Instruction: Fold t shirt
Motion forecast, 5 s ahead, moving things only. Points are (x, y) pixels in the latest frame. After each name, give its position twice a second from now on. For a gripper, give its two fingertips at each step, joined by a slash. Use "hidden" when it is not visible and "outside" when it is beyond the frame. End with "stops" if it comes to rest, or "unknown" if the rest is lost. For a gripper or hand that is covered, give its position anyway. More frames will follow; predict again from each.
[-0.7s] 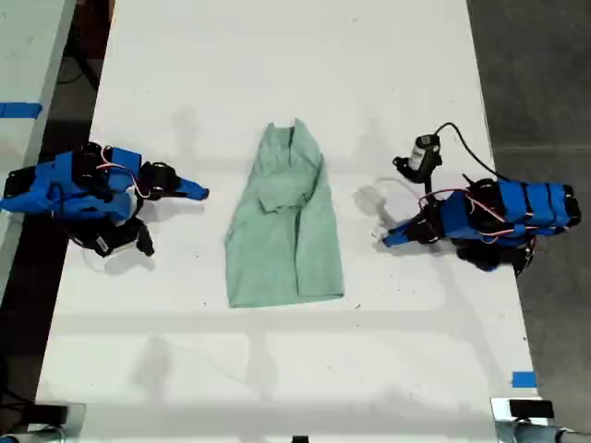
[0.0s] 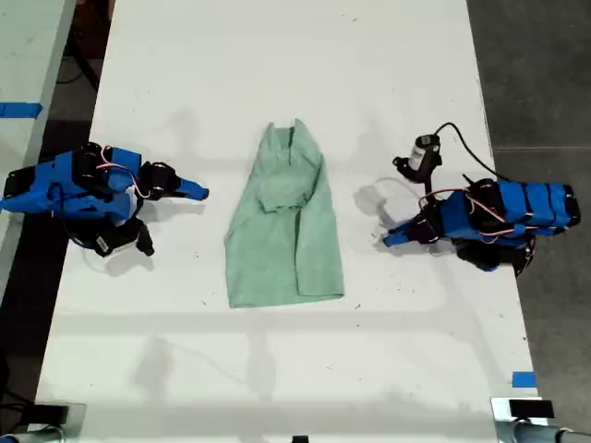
robot's left gripper: (205, 198)/(206, 197) (205, 198)/(206, 197) (208, 214)/(214, 207) (205, 232)/(215, 228) (231, 267)/(248, 266) (231, 257)/(231, 257) (295, 255)/(310, 256) (222, 191)/(222, 191) (204, 217)/(206, 215) stops

